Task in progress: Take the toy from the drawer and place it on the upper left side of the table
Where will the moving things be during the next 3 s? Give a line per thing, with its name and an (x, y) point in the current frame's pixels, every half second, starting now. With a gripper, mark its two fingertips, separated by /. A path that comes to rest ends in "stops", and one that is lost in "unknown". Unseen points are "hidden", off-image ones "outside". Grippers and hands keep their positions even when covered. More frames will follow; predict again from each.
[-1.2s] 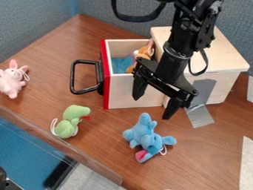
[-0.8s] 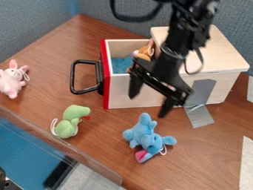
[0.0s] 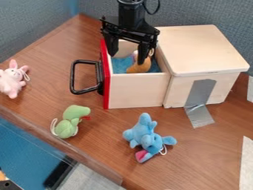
orange plush toy: (141, 59) (140, 59) (140, 59) (132, 54) (99, 31) (72, 33) (64, 38)
black robot gripper: (112, 56)/(140, 64) (119, 58)/(140, 64) (125, 60)/(140, 64) (124, 57)/(133, 58) (92, 30)/(101, 30) (66, 33)/(74, 33) (62, 39)/(70, 39)

